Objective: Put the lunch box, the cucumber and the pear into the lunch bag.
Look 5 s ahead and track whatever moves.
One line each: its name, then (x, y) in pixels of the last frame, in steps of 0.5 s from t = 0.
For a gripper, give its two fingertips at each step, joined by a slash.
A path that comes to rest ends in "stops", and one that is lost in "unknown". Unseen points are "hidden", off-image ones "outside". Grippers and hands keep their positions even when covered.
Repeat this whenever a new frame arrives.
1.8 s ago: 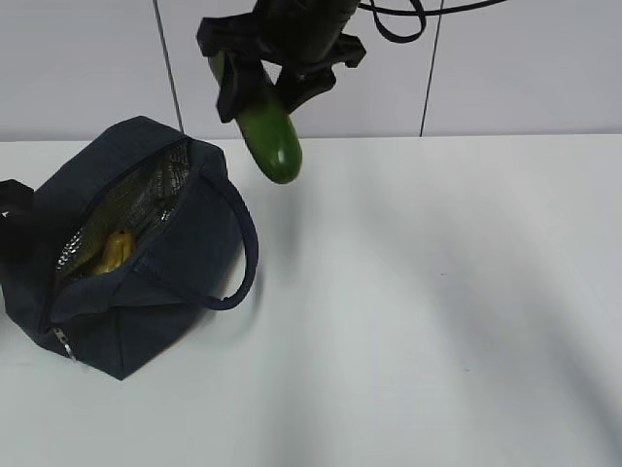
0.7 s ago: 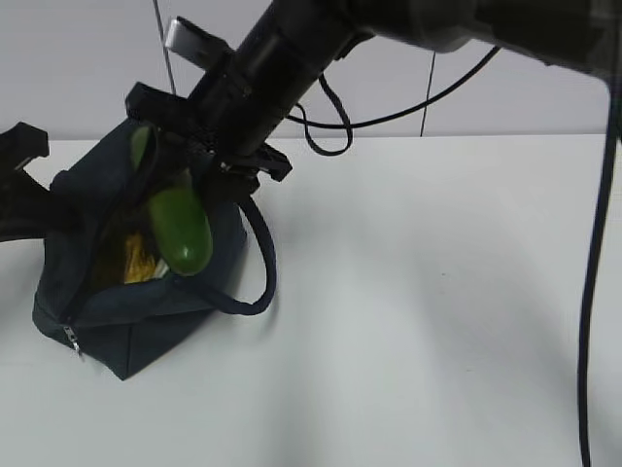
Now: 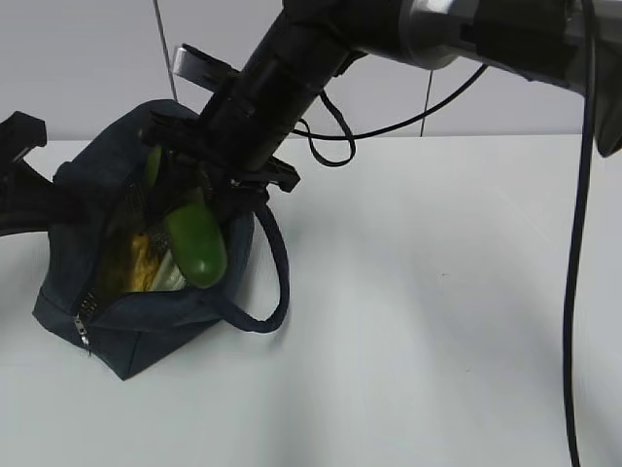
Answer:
green cucumber: (187, 216) (186, 211) (182, 208) (171, 214) (164, 223) stops
pale green lunch box: (176, 263) (184, 259) (188, 257) (190, 256) (191, 256) (190, 255) (189, 254) (185, 254) stops
robot's right gripper: (165, 205)/(205, 216) (172, 196)/(212, 207) (152, 193)/(197, 208) (161, 177)/(211, 188) (167, 174)/(223, 183) (203, 114)/(230, 117) (224, 111)/(239, 113) (215, 94)/(240, 93) (239, 207)/(270, 200) (202, 212)/(255, 207) (210, 238)/(246, 235)

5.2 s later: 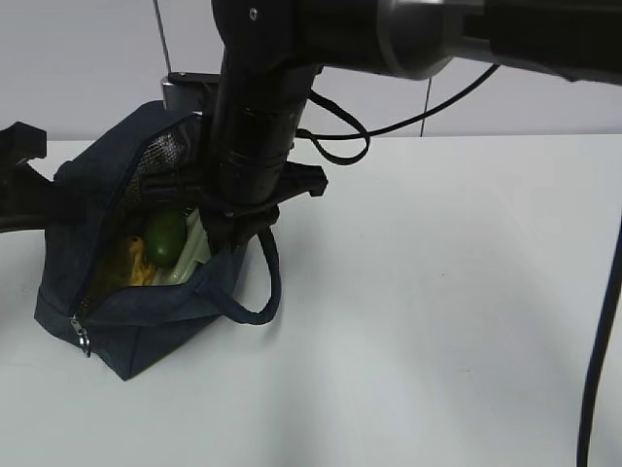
green cucumber: (165, 221) (169, 225) (197, 220) (253, 224) (289, 246) (302, 251) (315, 255) stops
dark blue lunch bag: (142, 242) (151, 241) (192, 233) (261, 237) (296, 256) (305, 258) (313, 260) stops
pale green lunch box: (183, 254) (199, 251) (231, 236) (275, 230) (308, 246) (319, 251) (328, 255) stops
yellow pear: (127, 270) (132, 269) (171, 263) hidden (275, 302) hidden hidden hidden hidden hidden hidden
robot's left gripper: (77, 213)/(77, 213) (78, 214)/(78, 213) (113, 206)/(113, 206) (199, 216)/(199, 216) (238, 262)/(238, 262) (241, 272)/(250, 268) (212, 246)/(240, 240) (196, 232)/(225, 230) (195, 229)/(225, 226) (195, 225)/(224, 222) (191, 214)/(221, 210)
robot's right gripper: (220, 237)/(236, 236) (247, 236)/(248, 236) (292, 188)/(293, 188) (329, 144)/(329, 144) (368, 186)/(368, 186) (357, 186)/(376, 174) (357, 153)/(393, 132) (402, 33)/(448, 9) (536, 184)/(579, 153) (497, 314)/(534, 284) (442, 348)/(467, 330)

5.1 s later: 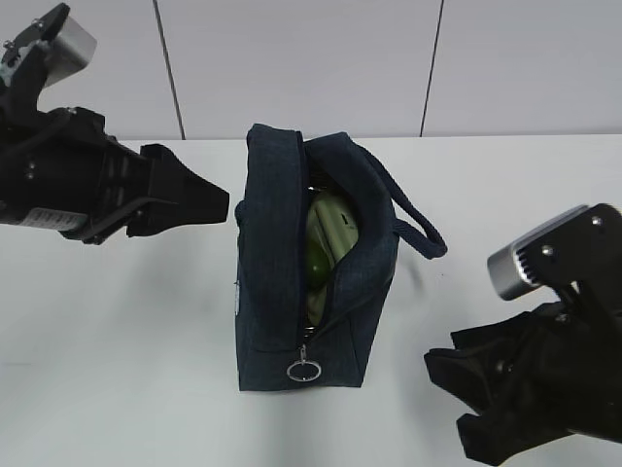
robot's left gripper: (190, 211)/(220, 207) (198, 256)/(223, 260) (231, 270)/(258, 276) (236, 267)/(263, 270) (240, 267)/(267, 269) (238, 252)/(265, 252) (255, 258)/(265, 258) (259, 257)/(260, 257) stops
robot's right gripper: (432, 362)/(457, 345) (403, 384)/(426, 367) (382, 373)/(402, 354) (373, 383)/(393, 362) (371, 395)/(390, 374) (368, 391)/(387, 370) (366, 388)/(384, 367) (346, 384)/(363, 360) (326, 412)/(341, 385) (326, 395)/(347, 361) (317, 384)/(338, 350)

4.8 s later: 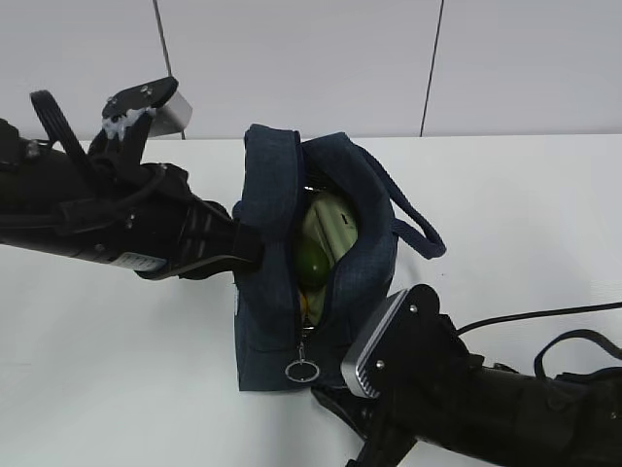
robot's right gripper: (322, 388)/(343, 355) (310, 393)/(330, 359) (299, 401)/(319, 366) (291, 399)/(310, 366) (285, 386)/(298, 364) (285, 392)/(298, 371) (291, 381)/(291, 381) (287, 383)/(287, 383) (285, 370)/(285, 370) (280, 348)/(280, 348) (285, 315)/(285, 315)

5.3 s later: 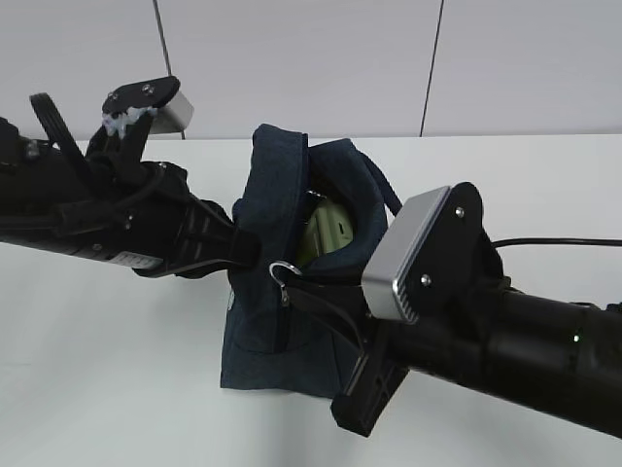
dark blue lunch bag: (303, 263) (304, 262) (307, 261) (307, 262) (305, 262) (302, 264) (299, 269) (297, 272) stops
robot's left gripper: (254, 255)/(254, 255) (254, 255)/(254, 255) (255, 256)/(256, 256) (255, 268)/(264, 269) (251, 296)/(275, 302) (259, 300)/(260, 300) (251, 322)/(251, 322) (245, 325)/(246, 326) (244, 330)/(244, 331) stops
robot's right gripper: (298, 279)/(298, 279) (297, 238)/(297, 238) (319, 216)/(319, 216) (298, 234)/(298, 234) (294, 230)/(294, 230) (293, 228)/(293, 228) (295, 218)/(295, 218) (302, 201)/(302, 201) (301, 197)/(301, 197) (295, 184)/(295, 184) (302, 177)/(302, 177)

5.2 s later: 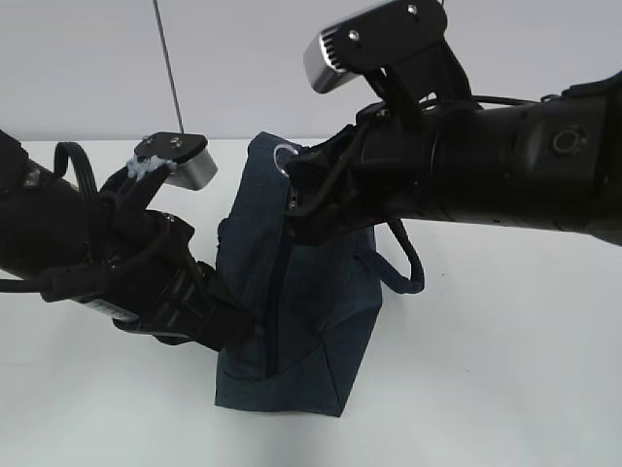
dark blue lunch bag: (298, 274) (299, 275) (299, 277) (300, 280) (304, 278) (310, 272) (312, 269) (308, 272) stops
robot's left gripper: (243, 333)/(244, 333) (244, 333)/(244, 333) (245, 337)/(245, 338) (244, 346)/(245, 346) (245, 348)/(245, 348) (250, 340)/(250, 340) (251, 327)/(251, 327) (241, 305)/(262, 313) (206, 171)/(235, 174) (254, 121)/(283, 122) (274, 163)/(300, 166)
robot's right gripper: (305, 164)/(305, 164) (333, 162)/(333, 162) (328, 133)/(328, 133) (337, 118)/(337, 118) (353, 98)/(353, 98) (362, 94)/(362, 94) (371, 92)/(371, 92) (350, 102)/(350, 102) (346, 102)/(346, 102) (347, 102)/(347, 102) (352, 104)/(352, 104)

